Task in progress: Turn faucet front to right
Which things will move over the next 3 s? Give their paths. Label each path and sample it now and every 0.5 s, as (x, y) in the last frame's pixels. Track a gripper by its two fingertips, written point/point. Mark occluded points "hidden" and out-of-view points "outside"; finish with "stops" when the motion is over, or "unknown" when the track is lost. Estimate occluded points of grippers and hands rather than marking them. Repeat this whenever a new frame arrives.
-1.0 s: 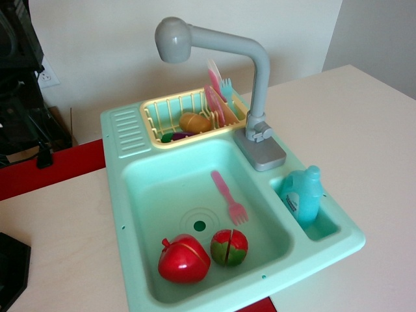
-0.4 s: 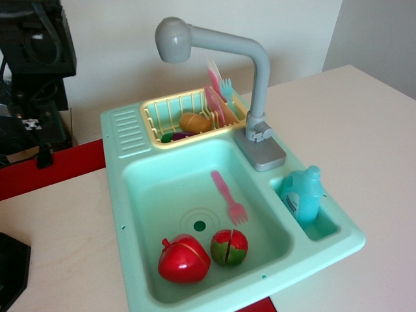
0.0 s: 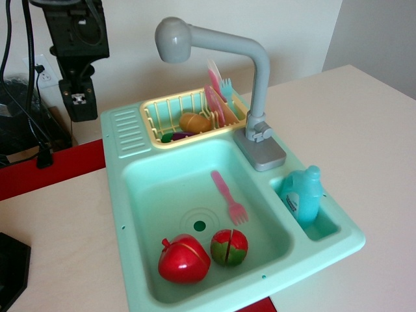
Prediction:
grey toy faucet: (228, 62) (228, 62) (228, 62) (234, 69) (239, 81) (237, 70) (237, 70)
red toy apple: (184, 259) (184, 259) (184, 259) (184, 260) (184, 261) (189, 252) (188, 251)
black robot gripper: (85, 120)/(79, 112) (117, 105)/(111, 97) (144, 107)/(138, 99) (160, 137)/(153, 127) (166, 158)/(161, 146) (115, 154)/(111, 143) (88, 131)/(83, 122)

